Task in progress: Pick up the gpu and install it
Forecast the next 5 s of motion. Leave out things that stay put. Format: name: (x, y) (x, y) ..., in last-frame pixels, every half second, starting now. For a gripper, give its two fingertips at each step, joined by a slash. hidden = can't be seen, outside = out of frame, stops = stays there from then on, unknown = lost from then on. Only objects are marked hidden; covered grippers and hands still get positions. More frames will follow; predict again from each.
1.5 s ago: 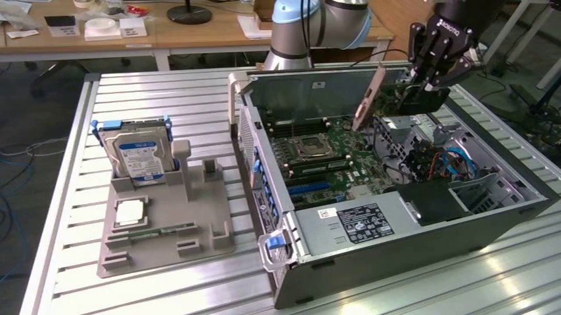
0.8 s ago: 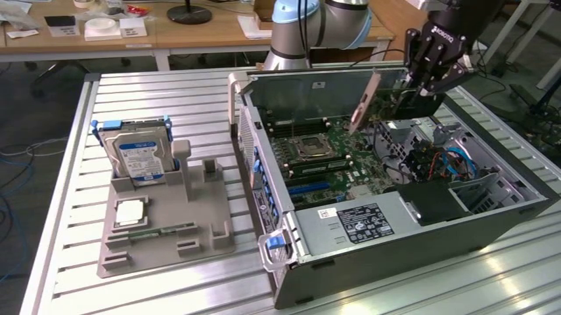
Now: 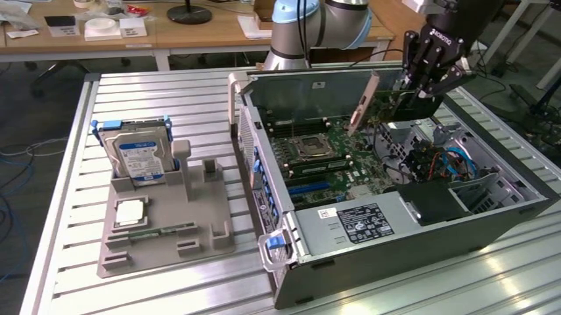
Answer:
graphics card with metal bracket: (394, 106) (391, 108) (387, 109) (383, 111) (380, 112) (377, 113) (375, 114) (373, 115) stops
gripper: (406, 99)/(412, 105) (404, 101)/(409, 107) (399, 104)/(405, 111) (396, 106)/(401, 112) (392, 105)/(397, 112) (388, 107)/(393, 114) (386, 108)/(391, 114) stops

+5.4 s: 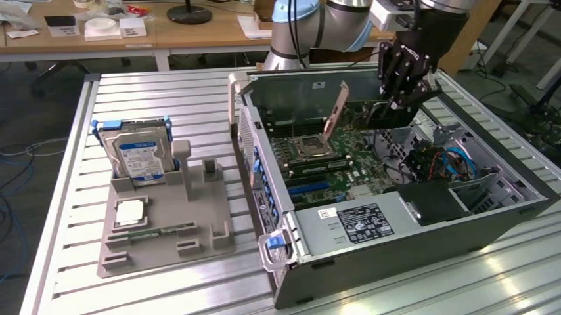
graphics card with metal bracket: (368, 115) (366, 115) (363, 116) (360, 119) (358, 121) (355, 123) (353, 126) (351, 128) (349, 130) (347, 132) (345, 134)
gripper: (381, 109)/(386, 115) (381, 109)/(386, 115) (377, 110)/(381, 116) (372, 112)/(376, 119) (370, 115)/(375, 122) (368, 118)/(372, 125) (365, 119)/(370, 126) (363, 122)/(367, 128) (362, 122)/(367, 129) (360, 125)/(364, 132) (357, 129)/(361, 136)

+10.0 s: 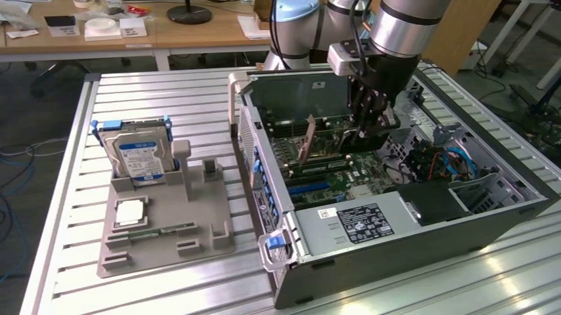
graphics card with metal bracket: (339, 142) (338, 143) (338, 144) (337, 145) (336, 146) (334, 149) (333, 151) stops
gripper: (353, 135)/(356, 142) (352, 136)/(356, 142) (352, 136)/(356, 142) (350, 136)/(354, 143) (349, 139)/(353, 145) (348, 142)/(352, 148) (347, 144)/(350, 150) stops

